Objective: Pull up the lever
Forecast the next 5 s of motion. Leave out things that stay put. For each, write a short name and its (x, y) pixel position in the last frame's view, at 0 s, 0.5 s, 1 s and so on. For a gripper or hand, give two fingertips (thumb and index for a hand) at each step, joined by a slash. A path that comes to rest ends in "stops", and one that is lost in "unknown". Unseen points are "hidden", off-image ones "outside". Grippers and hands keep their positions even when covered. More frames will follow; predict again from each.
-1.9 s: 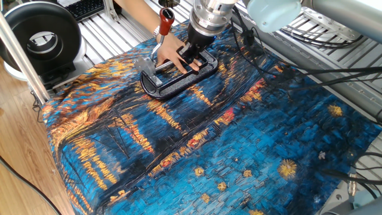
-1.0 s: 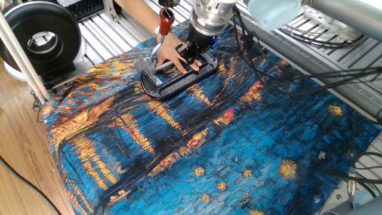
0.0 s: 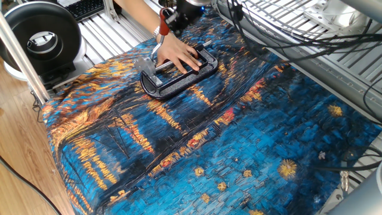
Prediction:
red-handled metal lever: (163, 30) (162, 29) (159, 27) (155, 25) (153, 24) (151, 23) (149, 22) (148, 22) (147, 21) stops
gripper: (176, 35)/(176, 35) (167, 26)/(168, 26) (163, 18)/(163, 18) (158, 16)/(159, 15) (156, 14)/(157, 14) (155, 14)/(155, 14) (151, 13)/(152, 13) (149, 12)/(149, 12) (148, 12)/(148, 12) (146, 12)/(146, 12) (145, 14)/(146, 14)

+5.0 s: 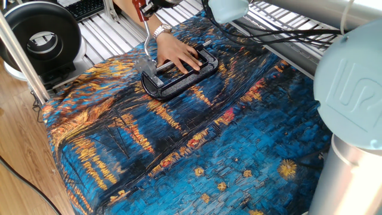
human hand: (157, 66)/(187, 73) (157, 66)/(187, 73) (157, 66)/(187, 73) (157, 66)/(187, 73) (155, 61)/(179, 63) (149, 37)/(167, 45) outside outside outside outside outside
gripper: (146, 14)/(146, 14) (145, 17)/(146, 17) (147, 19)/(148, 19) (148, 19)/(148, 19) (158, 27)/(159, 27) (171, 32)/(171, 32) (188, 37)/(188, 37) (196, 35)/(197, 35) (196, 34)/(197, 34) (194, 34)/(194, 33) (199, 38)/(199, 37)

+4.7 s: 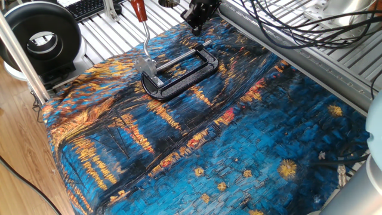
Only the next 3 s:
gripper: (194, 35)/(195, 34) (200, 39)/(201, 39) (204, 42)/(204, 41) (207, 48)/(208, 48) (212, 47)/(212, 47) (211, 38)/(212, 38) (209, 35)/(209, 34)

